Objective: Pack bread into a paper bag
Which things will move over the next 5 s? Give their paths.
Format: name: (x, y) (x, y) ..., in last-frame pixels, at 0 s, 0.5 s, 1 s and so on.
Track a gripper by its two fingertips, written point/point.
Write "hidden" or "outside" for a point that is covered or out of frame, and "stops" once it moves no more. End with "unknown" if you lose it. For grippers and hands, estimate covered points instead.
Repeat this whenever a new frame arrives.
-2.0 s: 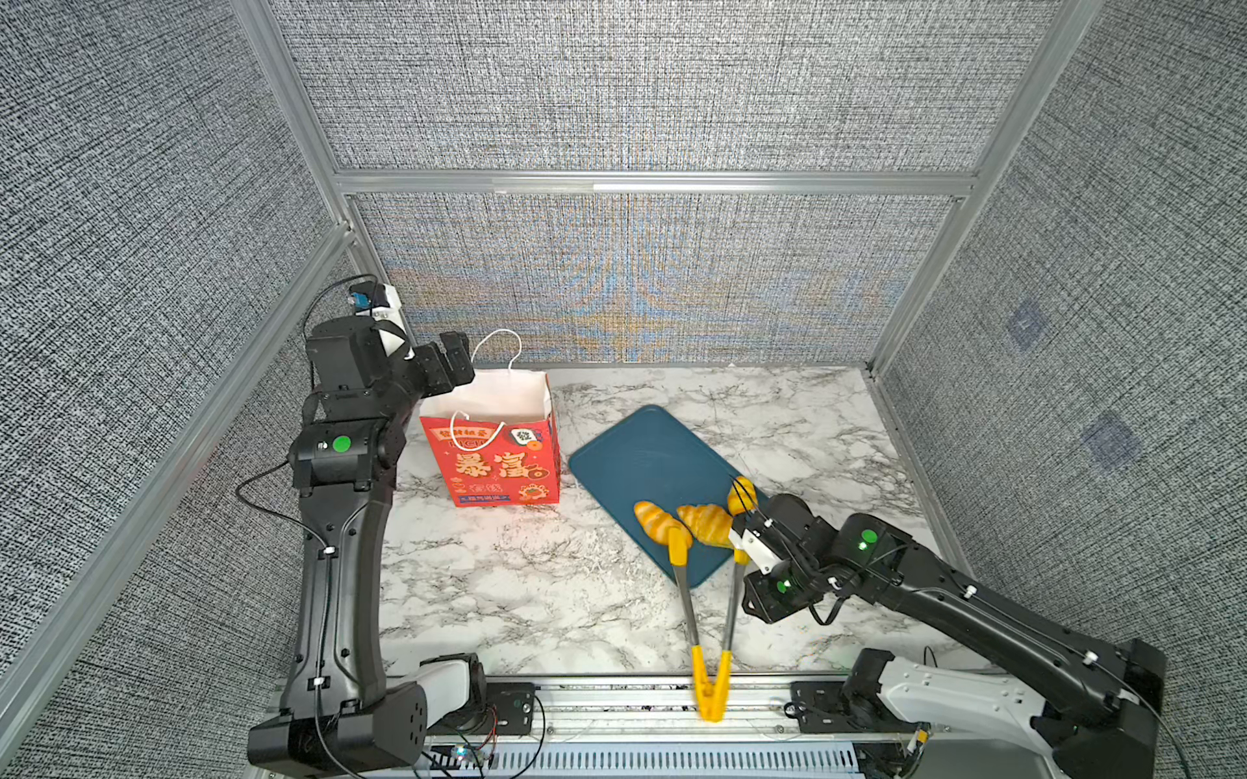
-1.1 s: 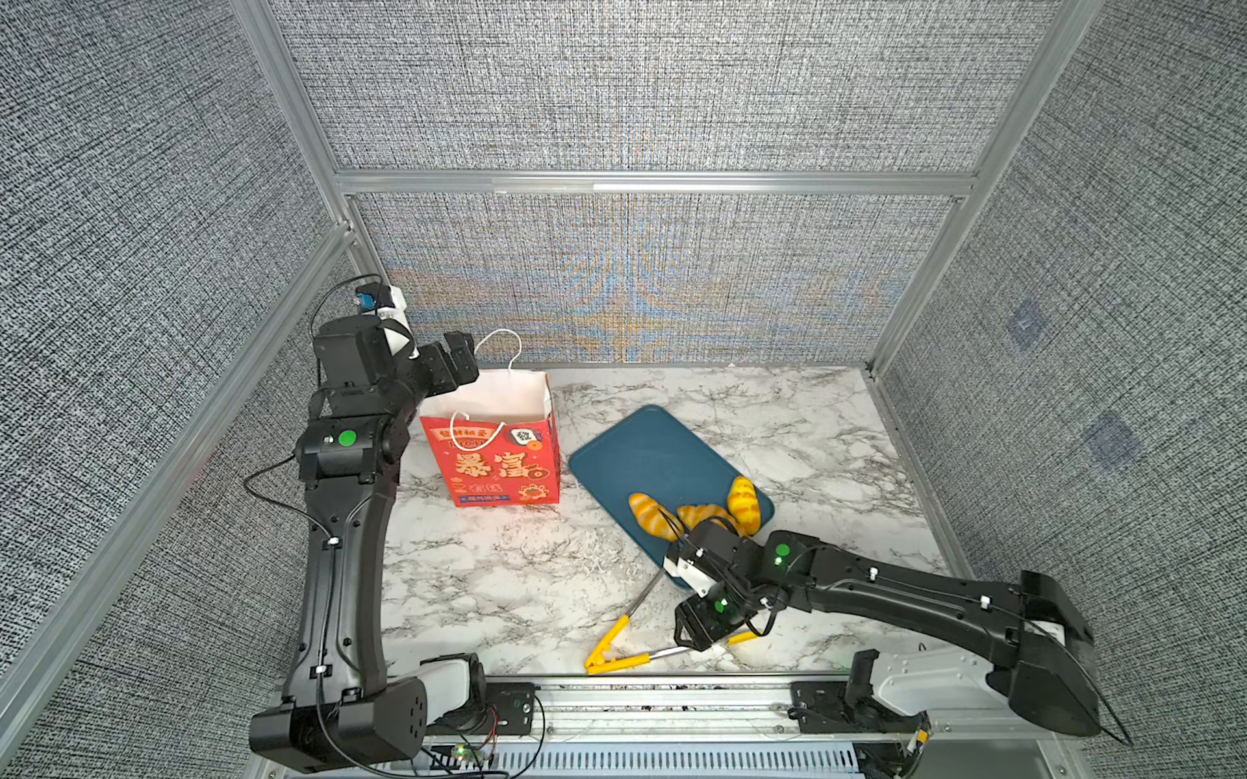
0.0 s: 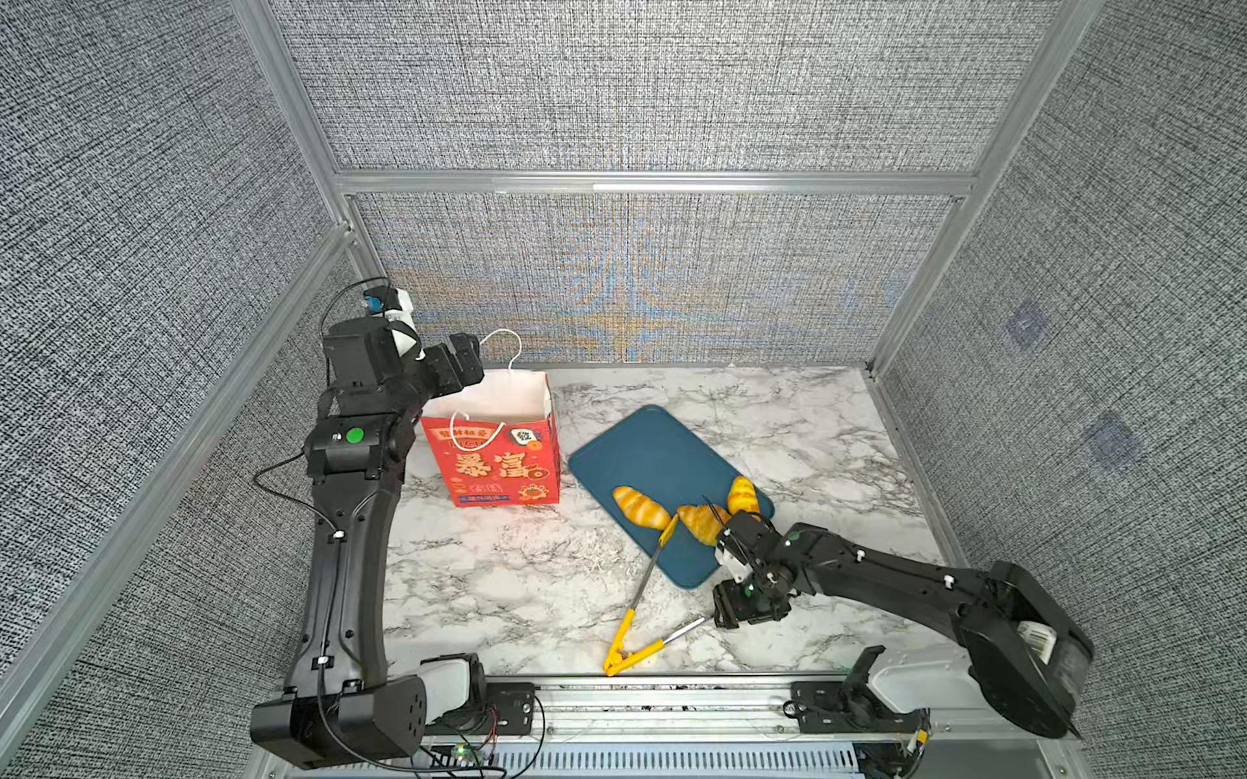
yellow and steel tongs: (659, 612) (653, 567) (654, 541) (657, 536) (657, 536) (657, 536) (657, 534) (657, 528) (661, 524) (670, 521) (688, 522)
blue tray: (668, 495) (664, 475) (664, 462) (664, 458) (664, 458) (664, 458) (664, 458) (664, 458) (662, 450) (638, 432) (633, 428)
long bread roll: (641, 508) (630, 482) (627, 465) (627, 462) (627, 462) (627, 462) (627, 462) (625, 460) (625, 454) (604, 441) (600, 438)
croissant: (709, 524) (708, 502) (706, 483) (705, 477) (705, 477) (705, 477) (705, 477) (705, 477) (713, 469) (697, 453) (703, 453)
small striped bread roll: (742, 502) (737, 479) (736, 464) (736, 460) (736, 460) (736, 460) (736, 460) (736, 460) (733, 450) (707, 424) (701, 419)
robot's left gripper: (417, 355)/(475, 340) (420, 357)/(477, 342) (427, 360)/(483, 346) (424, 350)/(481, 337) (423, 351)/(483, 341) (438, 350)/(495, 343) stops
robot's right gripper: (717, 623)/(748, 617) (708, 561)/(738, 558) (720, 520)/(749, 519) (621, 547)/(666, 541) (618, 553)/(669, 559) (615, 568)/(666, 576) (612, 557)/(660, 569) (614, 548)/(660, 562) (626, 561)/(657, 571) (649, 560)/(671, 566) (679, 565)/(703, 570)

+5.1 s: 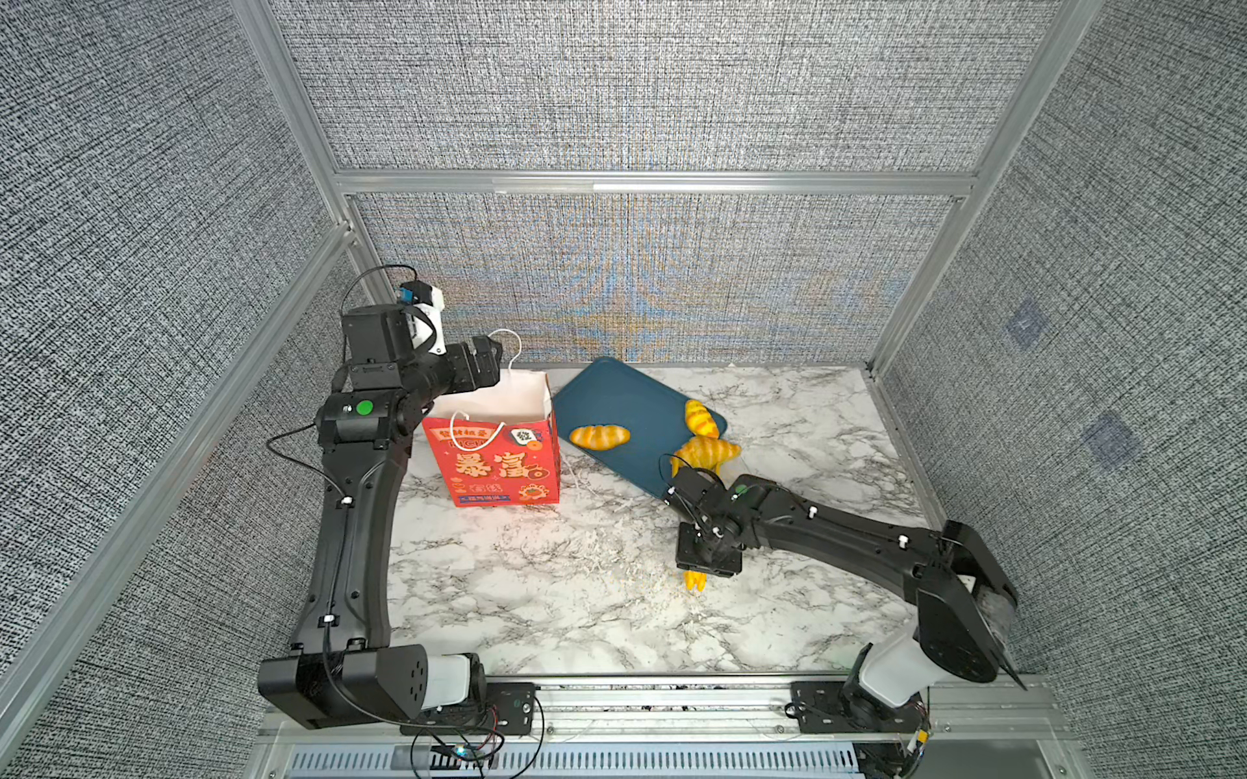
yellow and steel tongs: (692, 522) (683, 513) (683, 505) (684, 502) (707, 520) (709, 512) (705, 508) (680, 559) stops
croissant: (705, 454) (690, 451) (682, 447) (678, 450) (703, 460) (698, 462) (688, 464) (641, 456) stops
robot's left gripper: (444, 354)/(500, 348) (450, 354)/(504, 348) (454, 353)/(508, 346) (456, 350)/(510, 345) (462, 350)/(516, 345) (467, 349)/(521, 345) (472, 351)/(526, 347) stops
robot's right gripper: (682, 564)/(706, 568) (678, 556)/(701, 556) (672, 530)/(695, 530) (686, 544)/(708, 543) (712, 563)/(734, 564) (709, 543)/(732, 544) (710, 526)/(732, 527) (696, 526)/(729, 528) (668, 570)/(717, 565) (660, 581)/(706, 569) (659, 582)/(703, 570)

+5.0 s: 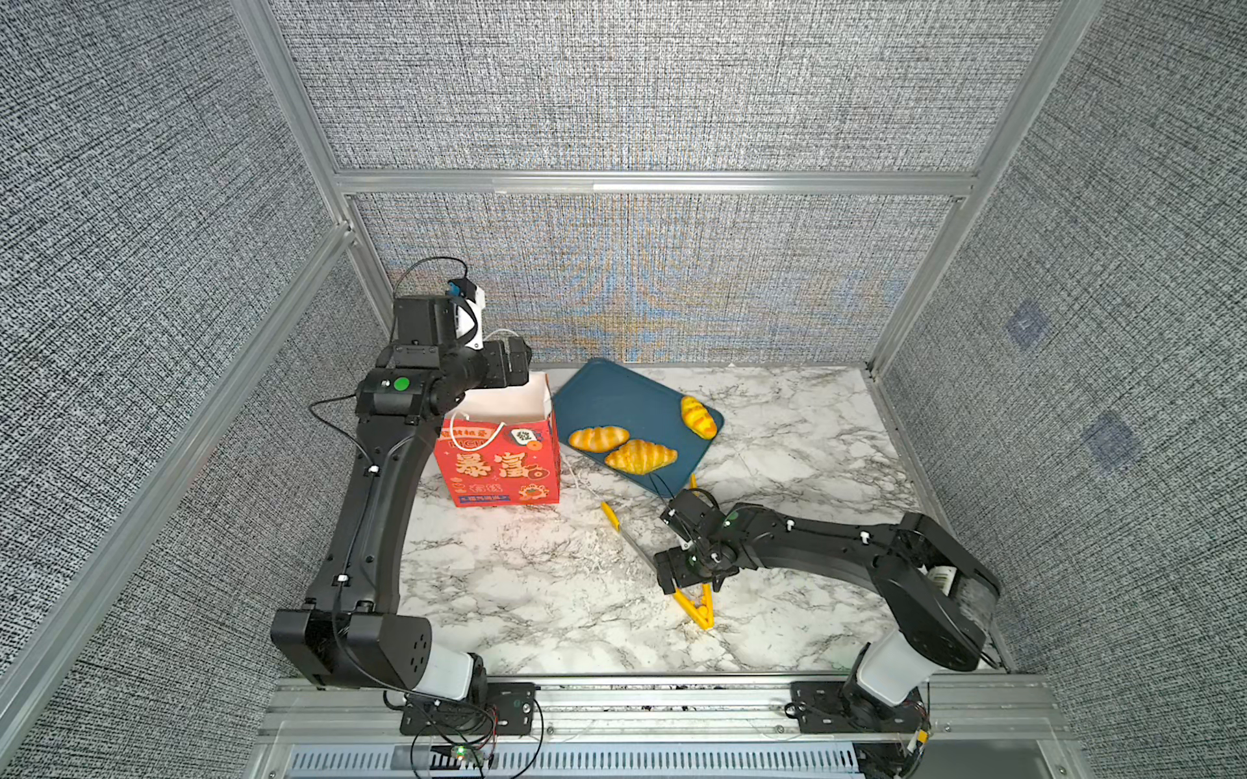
yellow and steel tongs: (680, 559) (676, 557) (680, 556) (685, 555) (691, 539) (688, 496) (670, 488) (662, 485) (676, 487) (683, 487) (687, 487)
croissant: (641, 456) (641, 456) (636, 454) (629, 452) (629, 452) (629, 452) (628, 448) (633, 444) (648, 439) (658, 434) (665, 431)
robot's right gripper: (660, 582)/(704, 570) (659, 585)/(703, 570) (670, 582)/(701, 571) (673, 579)/(699, 571) (679, 557)/(707, 550) (680, 515)/(709, 509) (649, 506)/(676, 500) (651, 499)/(680, 492) (668, 504)/(695, 498) (674, 508)/(686, 504) (671, 489)/(688, 485)

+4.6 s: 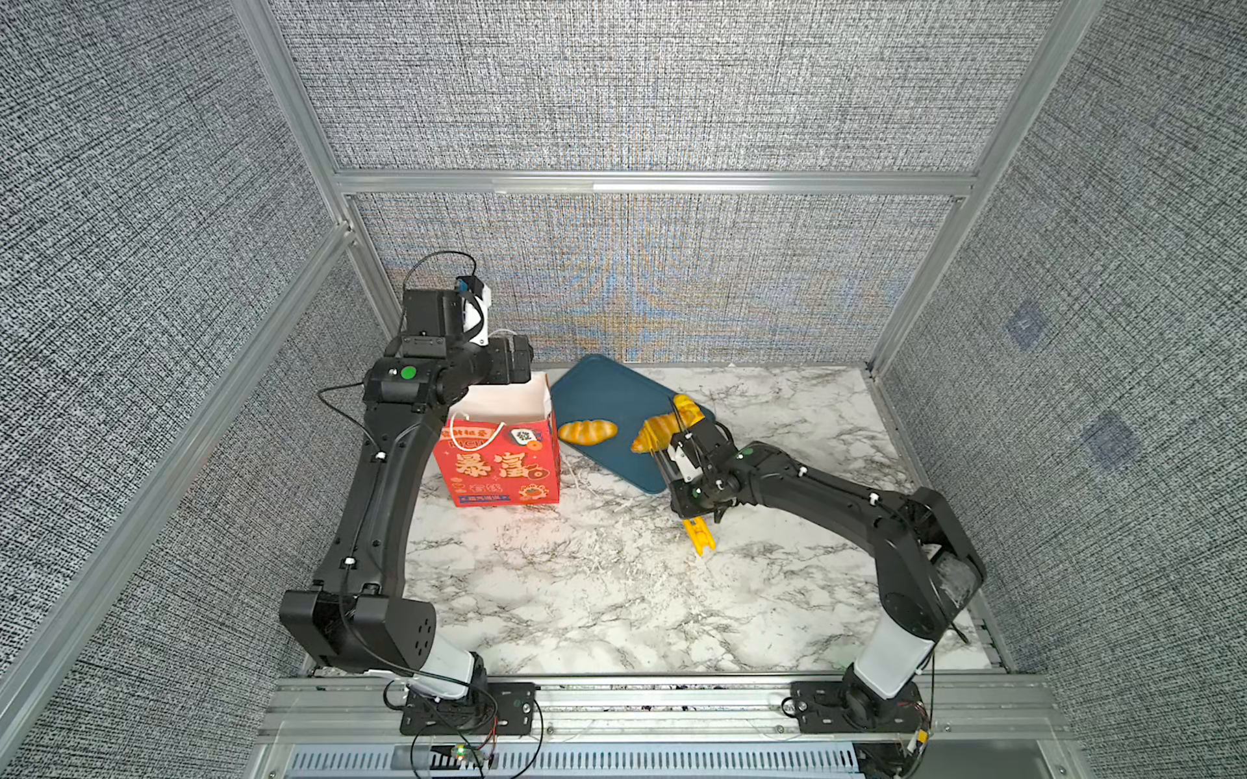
yellow and steel tongs: (684, 487) (688, 488) (691, 488) (694, 489) (694, 489) (688, 487) (682, 494) (690, 484) (687, 459) (645, 427) (582, 417)
blue tray: (623, 423) (623, 423) (623, 423) (623, 423) (623, 423) (617, 424) (594, 428) stops
long bread roll: (588, 432) (588, 432) (588, 432) (588, 432) (588, 432) (582, 434) (559, 440) stops
croissant: (661, 432) (667, 430) (674, 428) (678, 427) (678, 427) (676, 428) (668, 432) (670, 428) (662, 407) (605, 366) (527, 357)
small striped bread roll: (690, 415) (690, 414) (690, 413) (690, 413) (690, 413) (682, 413) (656, 415) stops
robot's left gripper: (476, 352)/(531, 352) (473, 349)/(529, 349) (473, 345)/(529, 345) (473, 345)/(529, 345) (474, 344)/(530, 345) (475, 351)/(530, 351) (478, 354)/(533, 354) (479, 350)/(534, 350) (479, 343)/(535, 344) (470, 333)/(528, 333) (452, 319)/(515, 316)
robot's right gripper: (674, 506)/(686, 503) (679, 474)/(699, 471) (719, 455)/(746, 456) (680, 511)/(722, 511) (668, 519)/(710, 520) (665, 514)/(703, 512) (672, 520)/(690, 517) (683, 510)/(702, 507) (683, 486)/(702, 483) (648, 437)/(665, 431) (579, 454)/(593, 441)

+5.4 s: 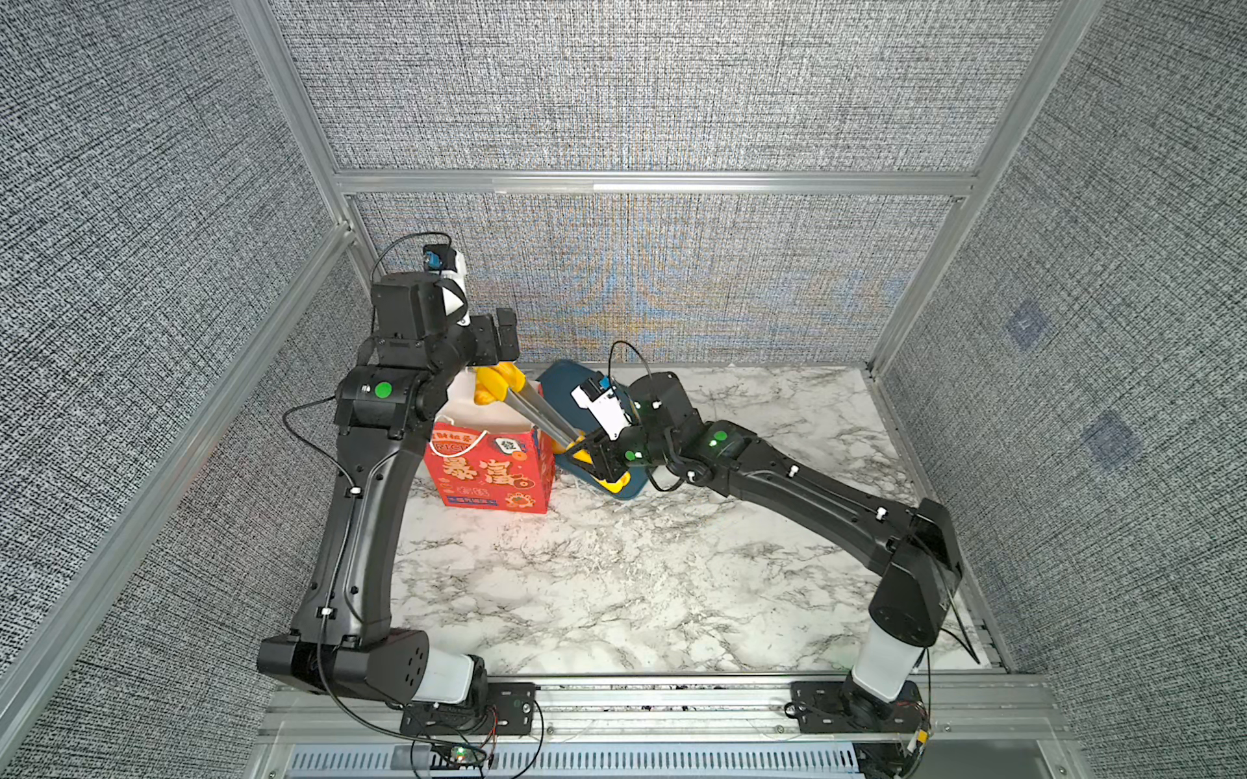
yellow and steel tongs: (557, 434) (555, 433) (564, 426) (584, 413) (657, 420) (680, 441) (679, 447) (676, 451) (672, 454) (652, 409) (579, 401)
croissant: (497, 382) (496, 384) (497, 399) (499, 433) stops
small striped bread roll: hidden hidden hidden (651, 415) (651, 415) (651, 415) (651, 415) (651, 414) (645, 415) (619, 365) (527, 353)
robot's right gripper: (566, 455)/(579, 443) (562, 459)/(580, 445) (561, 460)/(582, 443) (573, 446)/(597, 431) (652, 431)/(679, 422) (673, 465)/(699, 460) (670, 462)/(694, 458) (665, 469)/(689, 464) (671, 470)/(684, 467) (657, 422)/(670, 417) (585, 433)/(597, 423)

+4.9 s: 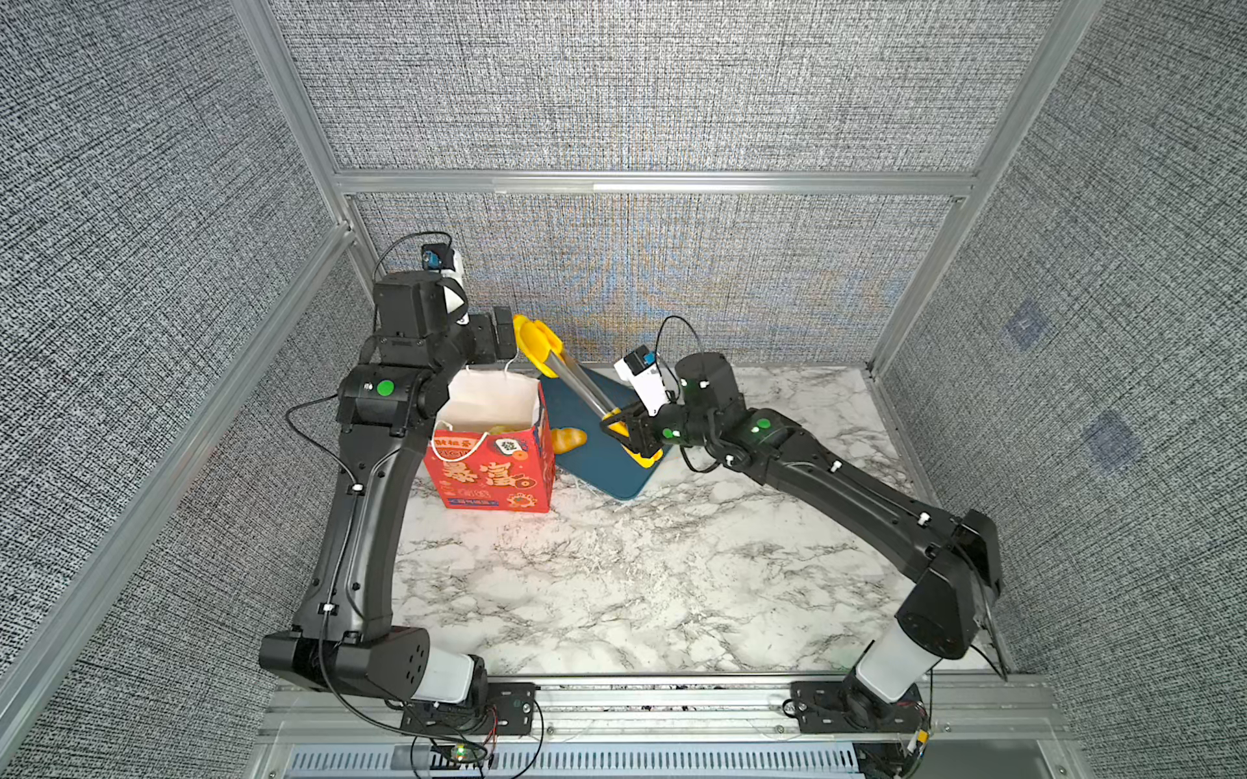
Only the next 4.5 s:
yellow and steel tongs: (588, 395) (540, 425) (556, 422) (611, 403) (631, 458) (623, 461) (618, 465) (626, 465) (648, 443) (654, 398)
long bread roll: (559, 440) (559, 440) (559, 440) (559, 440) (559, 440) (559, 440) (559, 439) (572, 432) (590, 403) (589, 343)
small striped bread roll: (538, 345) (485, 386) hidden hidden hidden hidden hidden hidden hidden hidden
robot's right gripper: (600, 425)/(613, 415) (559, 450)/(571, 439) (551, 450)/(569, 433) (625, 434)/(648, 419) (634, 479)/(655, 468) (623, 480)/(642, 469) (618, 487)/(636, 476) (629, 486)/(640, 480) (651, 468)/(663, 463) (658, 420)/(671, 413)

